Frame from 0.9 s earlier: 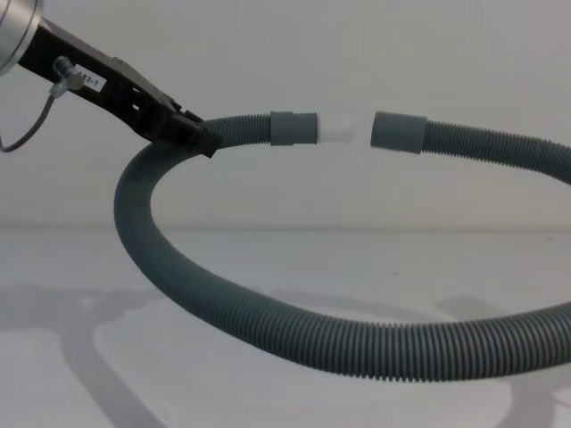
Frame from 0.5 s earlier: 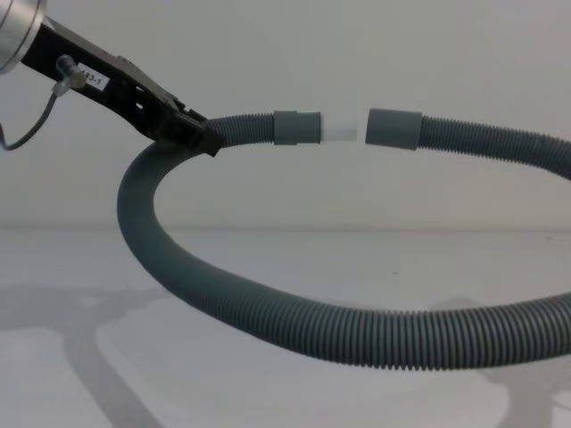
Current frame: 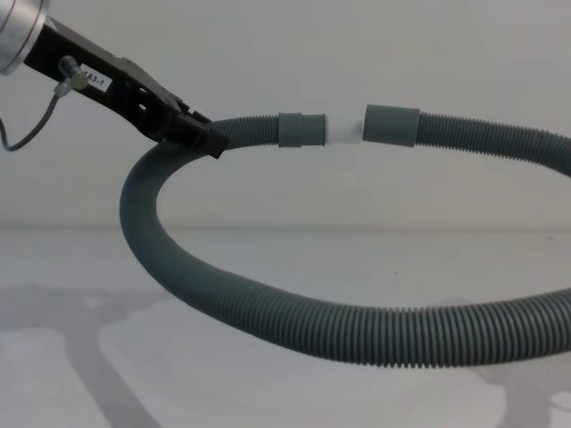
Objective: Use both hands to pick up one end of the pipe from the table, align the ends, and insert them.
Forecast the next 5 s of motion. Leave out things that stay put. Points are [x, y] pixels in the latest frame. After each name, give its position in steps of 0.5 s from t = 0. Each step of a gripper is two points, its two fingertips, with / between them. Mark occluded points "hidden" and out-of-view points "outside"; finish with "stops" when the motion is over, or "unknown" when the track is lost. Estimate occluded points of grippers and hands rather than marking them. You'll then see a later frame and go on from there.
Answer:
left gripper: [223, 149]/[216, 131] [216, 152]/[210, 133] [213, 152]/[207, 134] [210, 153]/[204, 135] [211, 149]/[205, 130] [214, 144]/[209, 127] [219, 142]/[213, 123] [223, 140]/[218, 122] [226, 142]/[221, 124] [229, 143]/[223, 125] [230, 144]/[225, 127]

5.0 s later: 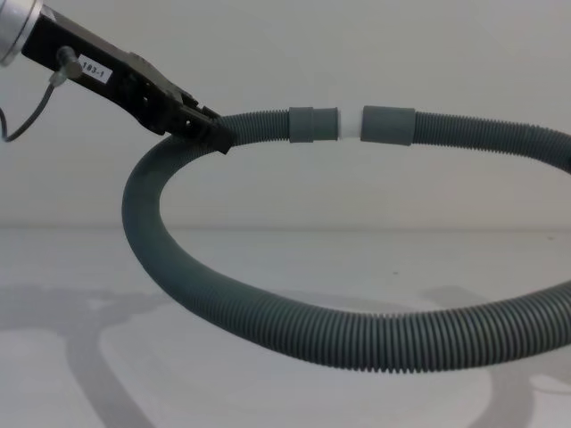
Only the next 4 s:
gray corrugated hose: [359, 246] [362, 243] [368, 245] [379, 239] [384, 235] [387, 234] stops
left gripper: [230, 144]/[225, 127] [236, 144]/[231, 126] [245, 145]/[241, 128] [264, 142]/[260, 124] [275, 139]/[270, 122] [280, 138]/[275, 121] [285, 137]/[279, 119] stops

